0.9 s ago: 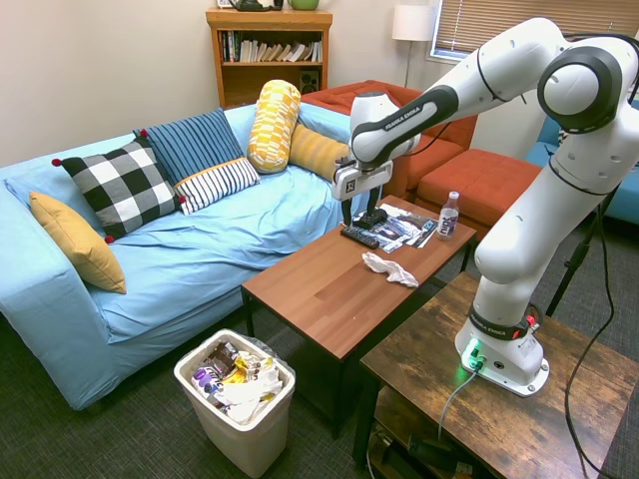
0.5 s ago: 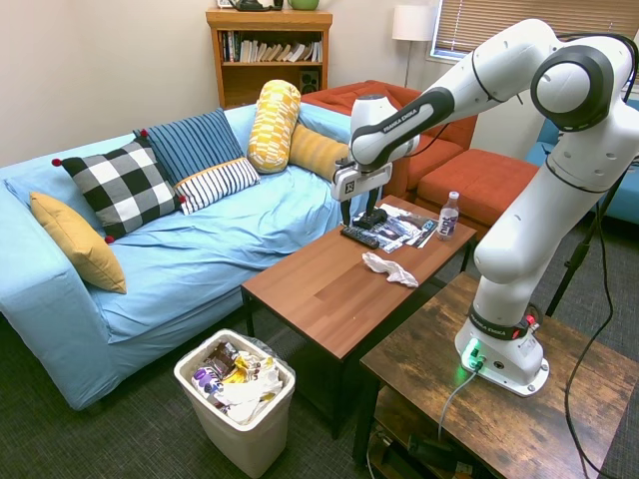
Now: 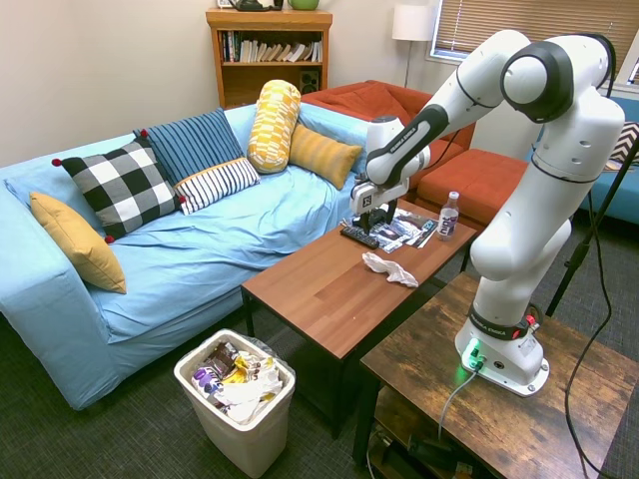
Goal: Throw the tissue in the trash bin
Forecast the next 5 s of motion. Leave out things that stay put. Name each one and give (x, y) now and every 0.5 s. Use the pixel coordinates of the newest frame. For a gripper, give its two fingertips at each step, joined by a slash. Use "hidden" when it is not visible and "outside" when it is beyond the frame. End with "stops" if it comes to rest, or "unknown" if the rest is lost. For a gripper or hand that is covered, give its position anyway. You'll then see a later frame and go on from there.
crumpled white tissue: (390, 269) (390, 269) (390, 269) (390, 269) (390, 269) (390, 269) (387, 269) (384, 267) (345, 244) (290, 280) (250, 328)
black two-finger gripper: (366, 234)/(388, 224) (378, 250)/(400, 241) (385, 261)/(406, 254) (384, 266)/(404, 259) (384, 271)/(403, 265) (384, 274)/(399, 267) (385, 273)/(394, 267) (384, 270)/(388, 267) (345, 249)/(348, 247) (291, 285)/(294, 282) (251, 330)/(254, 327)

